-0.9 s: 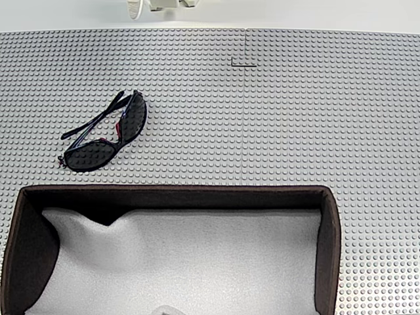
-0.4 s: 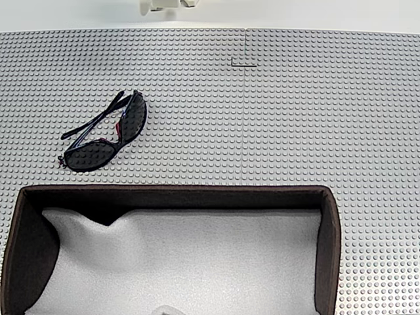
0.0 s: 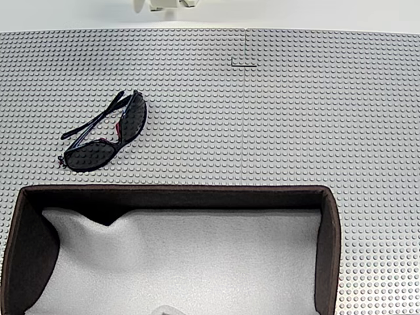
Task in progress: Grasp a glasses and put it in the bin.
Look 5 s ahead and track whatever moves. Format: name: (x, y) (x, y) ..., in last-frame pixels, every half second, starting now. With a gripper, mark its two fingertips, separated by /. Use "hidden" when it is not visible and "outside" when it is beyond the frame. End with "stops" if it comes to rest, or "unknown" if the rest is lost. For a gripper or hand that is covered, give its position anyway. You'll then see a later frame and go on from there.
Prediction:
dark sunglasses with pink accents: (106, 133) (106, 133) (106, 133) (106, 133) (105, 133) (98, 133) (78, 125) (72, 114) (69, 147) (89, 211) (219, 287)
white robot gripper: (137, 12)/(140, 9) (131, 20)/(131, 14) (128, 41)/(115, 33) (138, 85)/(103, 68) (145, 111)/(102, 93) (129, 123)/(108, 110) (96, 132)/(88, 121) (66, 105)/(72, 100) (63, 121)/(70, 116) (70, 160)/(76, 150) (96, 180)/(99, 159)

